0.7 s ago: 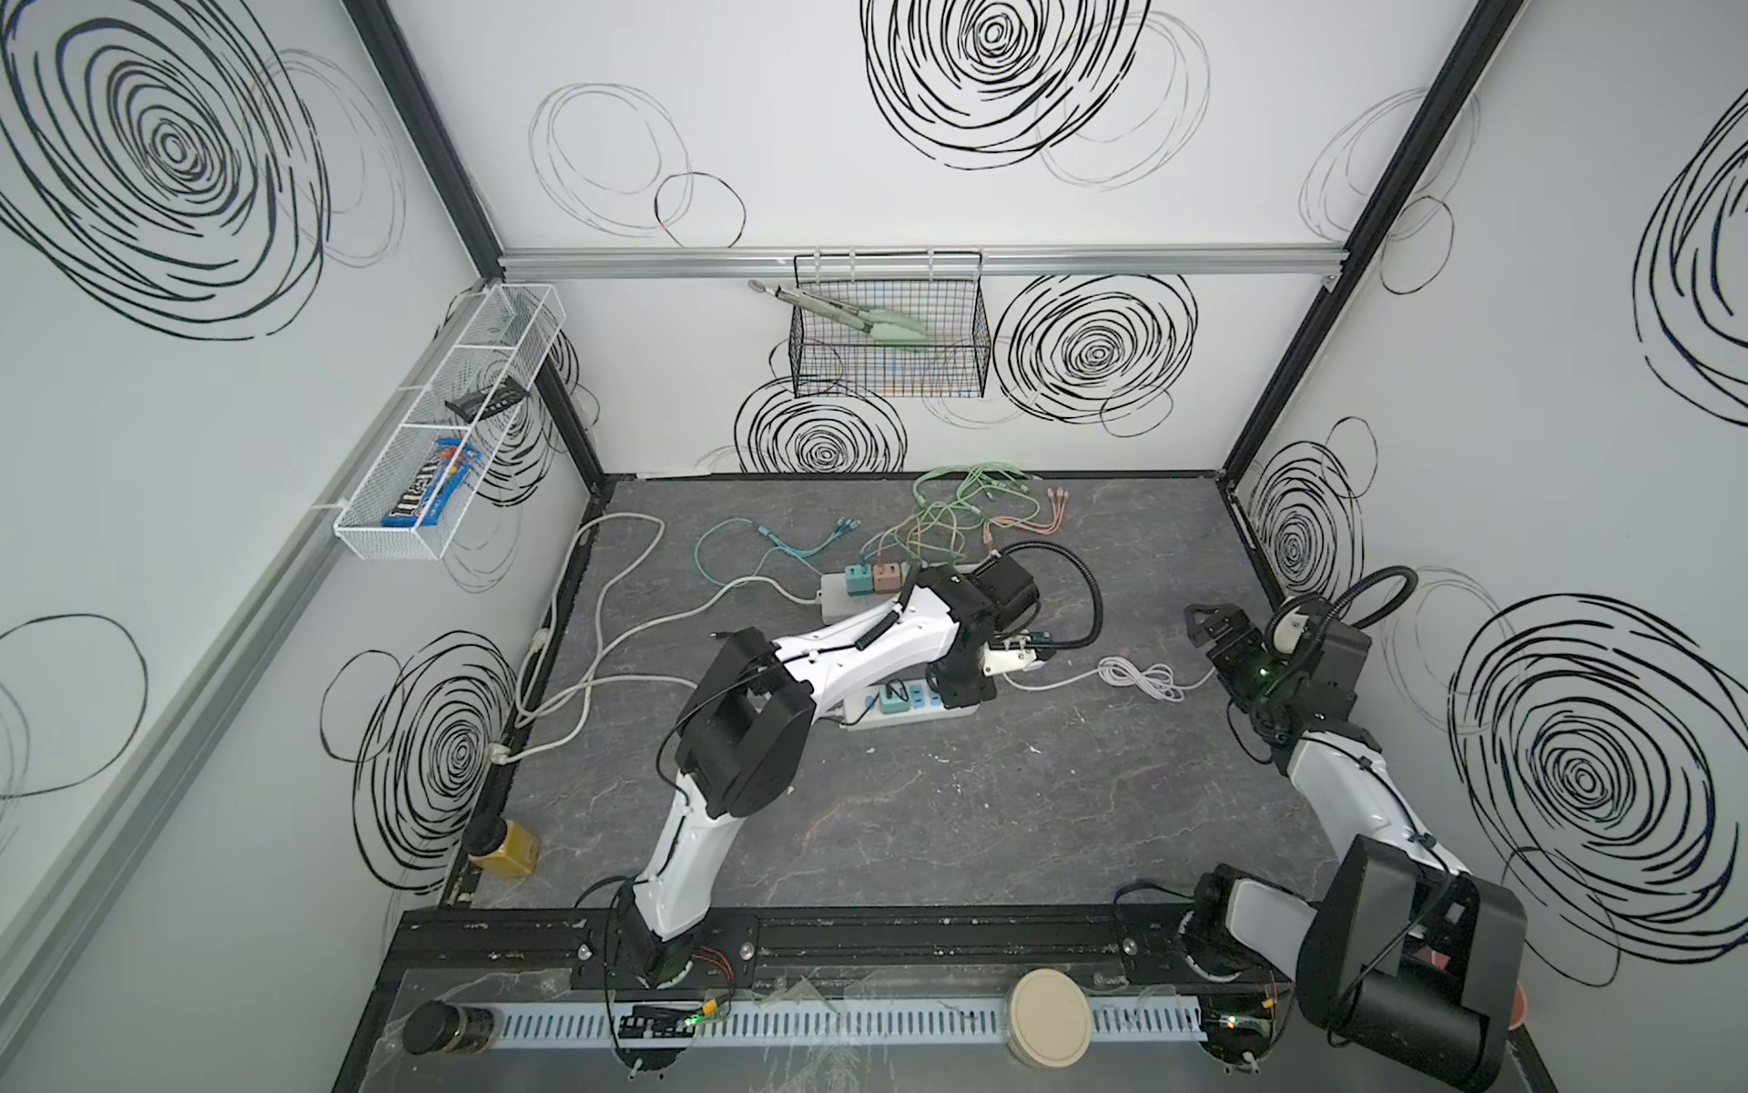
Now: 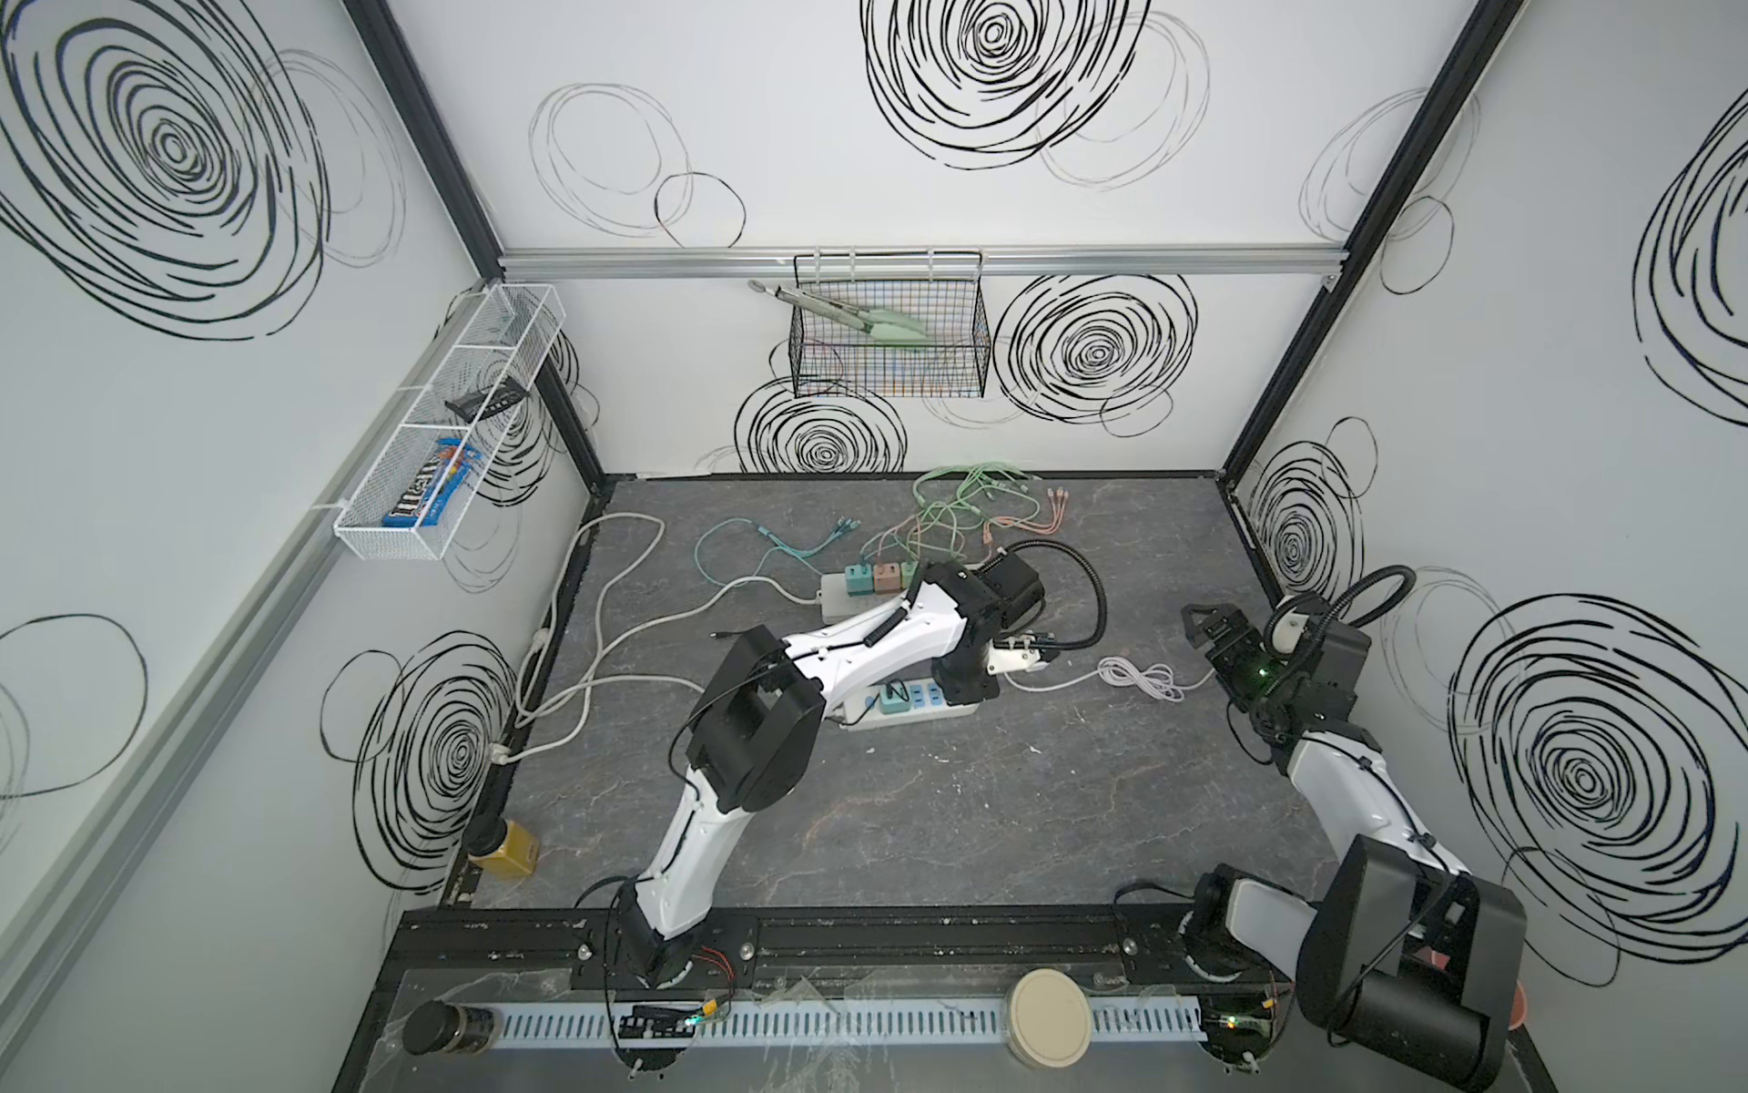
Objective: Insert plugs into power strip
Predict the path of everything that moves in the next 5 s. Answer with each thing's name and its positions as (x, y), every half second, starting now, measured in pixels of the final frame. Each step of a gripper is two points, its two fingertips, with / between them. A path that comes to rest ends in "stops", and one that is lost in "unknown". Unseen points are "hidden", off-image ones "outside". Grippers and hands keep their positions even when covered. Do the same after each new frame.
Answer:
small white power strip with teal plugs: (909, 702) (909, 702) (909, 702) (909, 702) (929, 694) (954, 697) (963, 702) (964, 702) (964, 702) (964, 702) (948, 700)
thin black cable: hidden hidden hidden hidden (825, 659) (838, 663) (865, 683) (864, 699) (870, 707) (856, 684) (838, 656)
left gripper: (959, 702)/(953, 683) (953, 701)/(948, 681) (949, 701)/(944, 681) (948, 702)/(942, 683) (972, 699)/(967, 678) (999, 710)/(995, 686) (989, 701)/(1012, 676) (899, 675)/(916, 643) (864, 699)/(869, 673) (828, 664)/(831, 642) (765, 641)/(759, 619)
right gripper: (1185, 609)/(1194, 639) (1182, 611)/(1192, 641) (1180, 612)/(1191, 642) (1180, 612)/(1191, 642) (1180, 612)/(1191, 642) (1177, 614)/(1188, 644) (1166, 616)/(1179, 647) (1146, 608)/(1158, 639) stops

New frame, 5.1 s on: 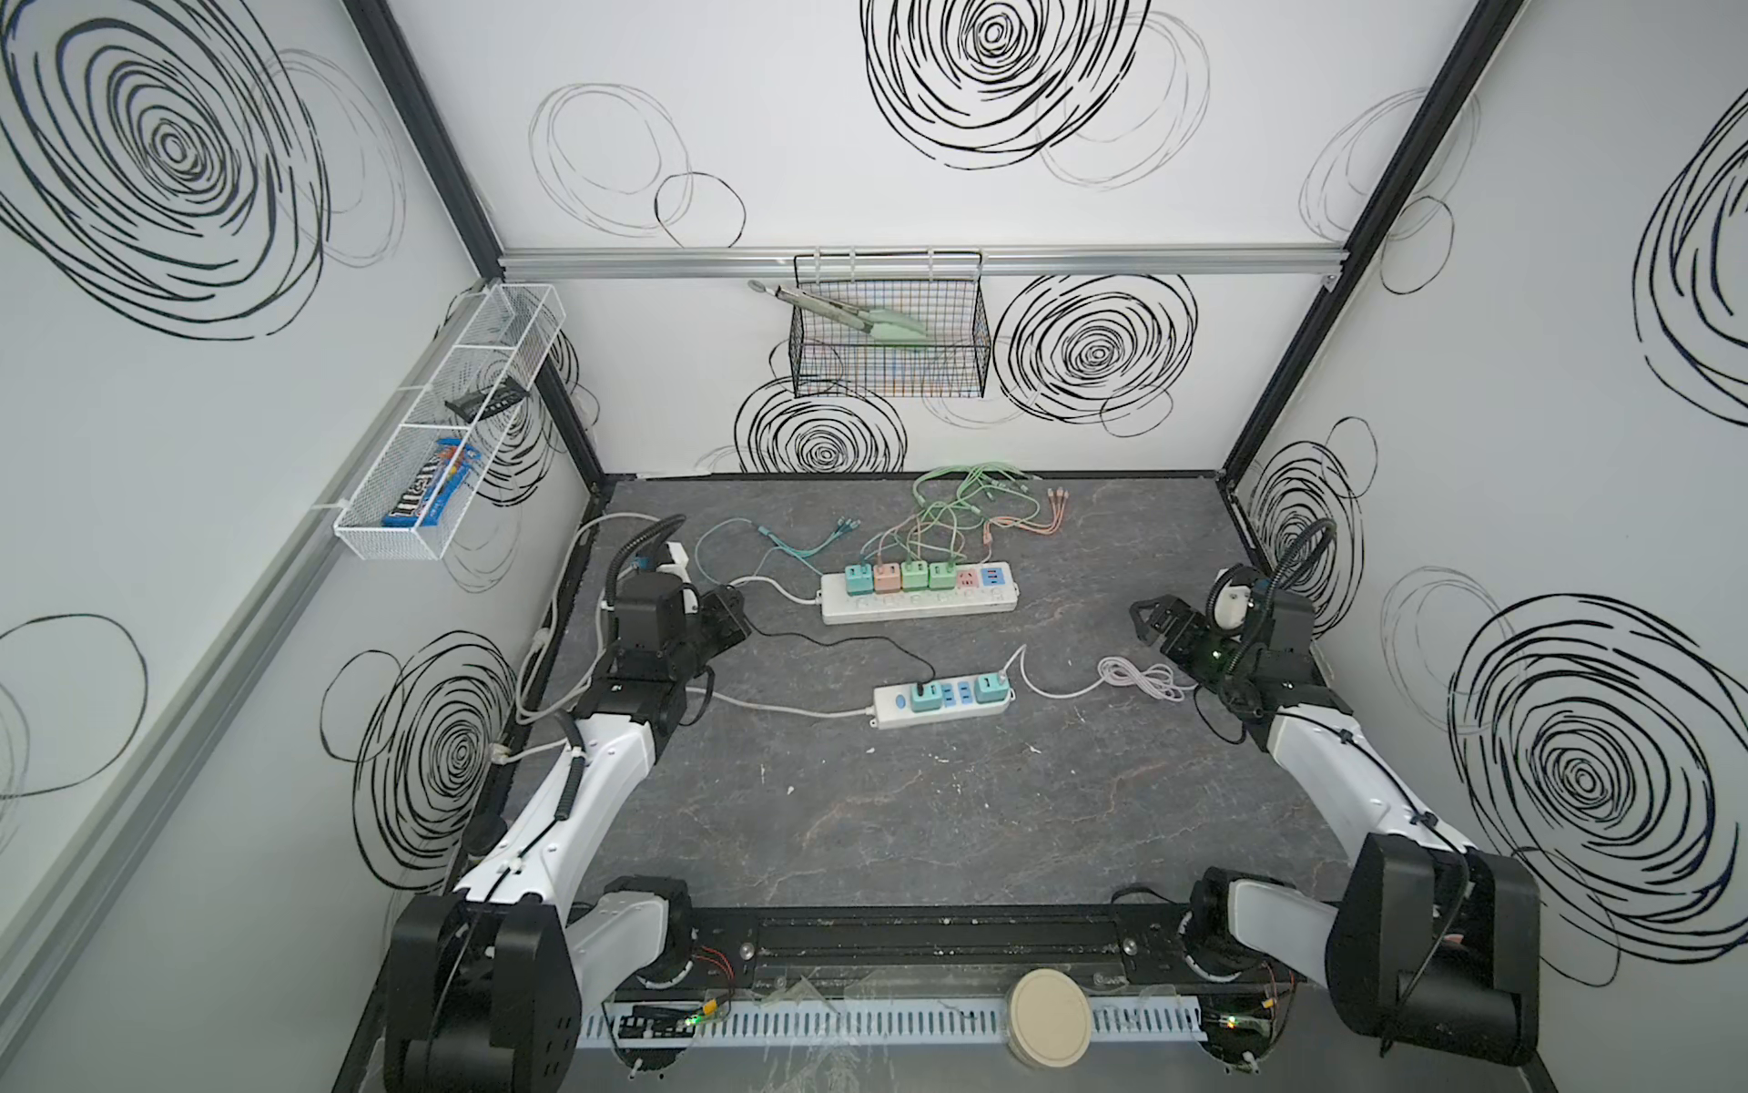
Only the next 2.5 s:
thin black cable: (833, 648) (811, 675) (817, 667) (823, 659) stops
left gripper: (746, 637)/(737, 615) (707, 683)/(699, 667) (703, 672)/(690, 652) (699, 661)/(681, 637) (705, 655)/(684, 626) (738, 662)/(720, 626)
right gripper: (1133, 604)/(1144, 637) (1131, 604)/(1144, 637) (1140, 624)/(1155, 655) (1149, 644)/(1166, 673) (1151, 653)/(1166, 683) (1136, 633)/(1133, 671)

